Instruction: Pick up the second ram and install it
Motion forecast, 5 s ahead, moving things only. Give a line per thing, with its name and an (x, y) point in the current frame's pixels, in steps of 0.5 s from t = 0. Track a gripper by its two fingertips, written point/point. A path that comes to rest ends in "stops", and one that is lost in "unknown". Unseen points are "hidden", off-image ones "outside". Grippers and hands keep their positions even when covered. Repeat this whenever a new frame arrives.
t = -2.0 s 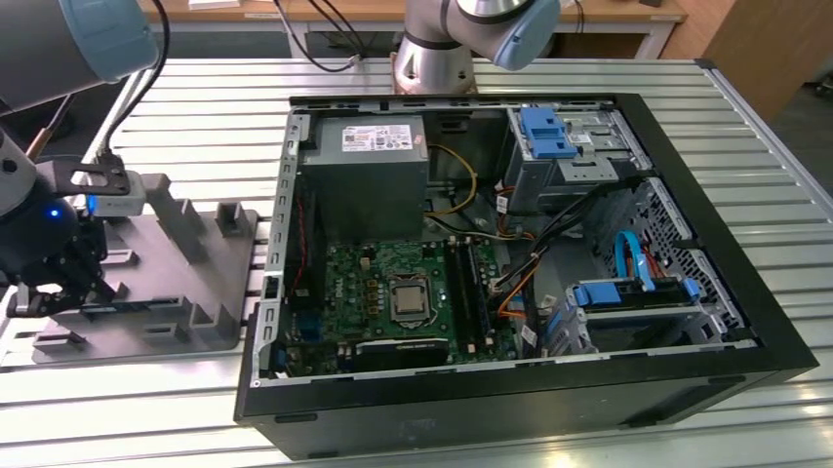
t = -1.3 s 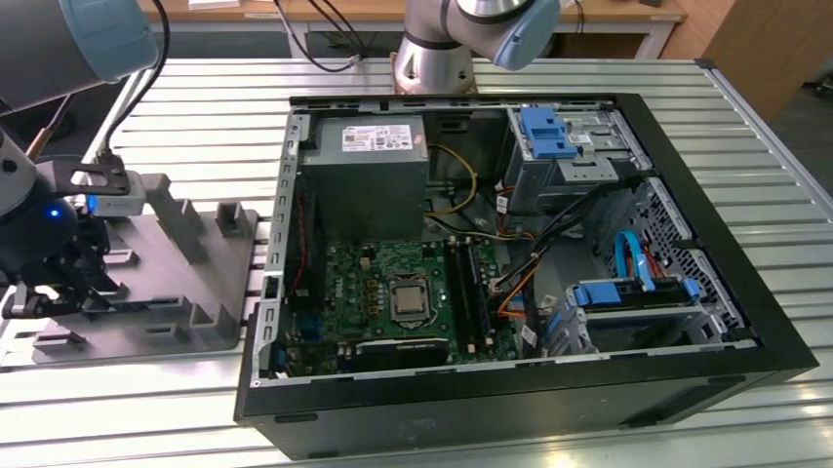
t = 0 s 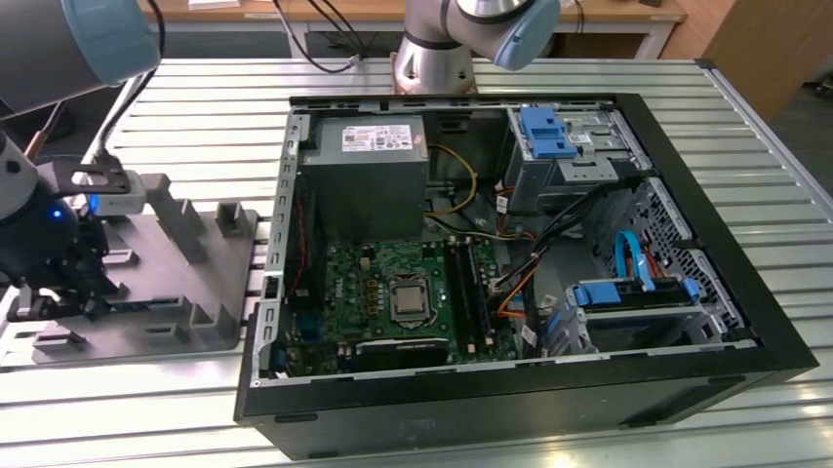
gripper: (116, 301)/(110, 317) (118, 302)/(113, 317) (125, 305)/(120, 321) (131, 307)/(126, 322) (134, 307)/(129, 323) (134, 307)/(129, 323) (133, 310)/(130, 320) stops

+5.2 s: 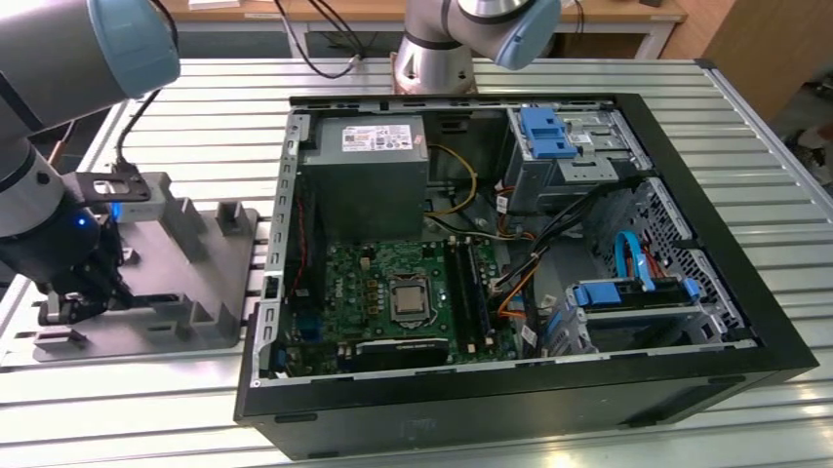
RAM stick: (113, 304) (108, 298) (102, 292) (97, 287) (93, 283) (89, 279) (85, 276) (81, 272) (78, 269) (74, 266) (71, 262)
gripper: (131, 310)/(130, 313) (121, 301)/(120, 304) (117, 298)/(116, 301) (113, 295)/(112, 298) (110, 291)/(109, 295) (107, 288)/(105, 291) (102, 284)/(101, 288) (99, 281)/(98, 284) (96, 278)/(94, 281) (92, 275)/(91, 278) (89, 272)/(88, 275)

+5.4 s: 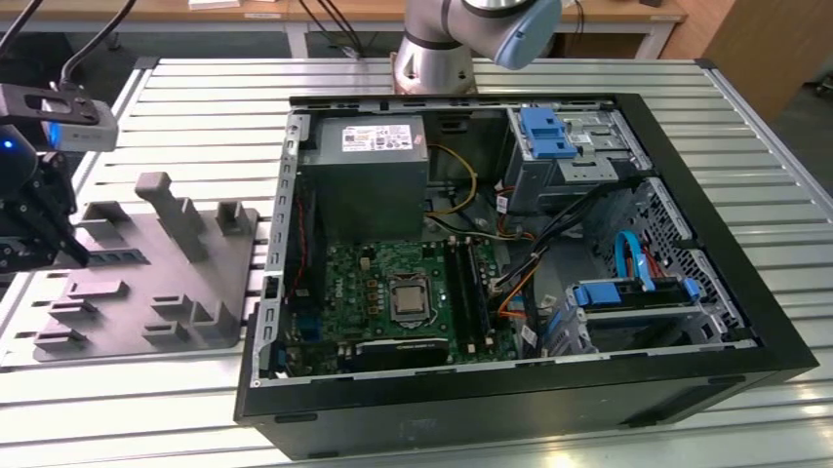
RAM stick: (69, 260) (66, 257) (63, 253) (59, 248) (53, 243) (47, 237) (42, 231) (35, 225) (30, 219) (24, 213) (17, 207)
gripper: (87, 270)/(86, 273) (84, 267)/(83, 270) (81, 264)/(79, 267) (76, 259)/(75, 263) (70, 254)/(69, 257) (65, 248)/(63, 252) (59, 243)/(58, 246) (54, 238)/(52, 241) (49, 233)/(47, 236) (43, 227)/(42, 231) (36, 220)/(34, 224)

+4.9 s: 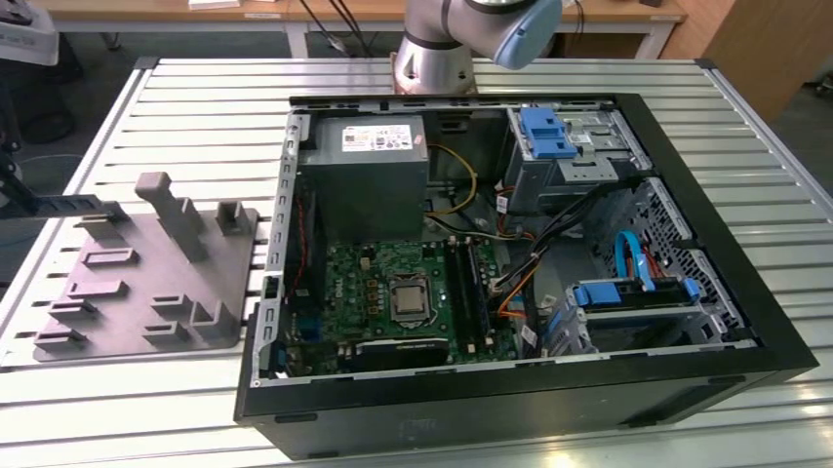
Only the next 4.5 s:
RAM stick: (18, 208) (12, 201) (7, 193) (4, 185) (3, 176) (2, 168) (1, 159) (1, 154) stops
gripper: (37, 221)/(36, 225) (30, 215)/(29, 218) (23, 208)/(21, 211) (16, 201)/(14, 205) (9, 194)/(7, 198) (1, 187)/outside outside outside outside outside

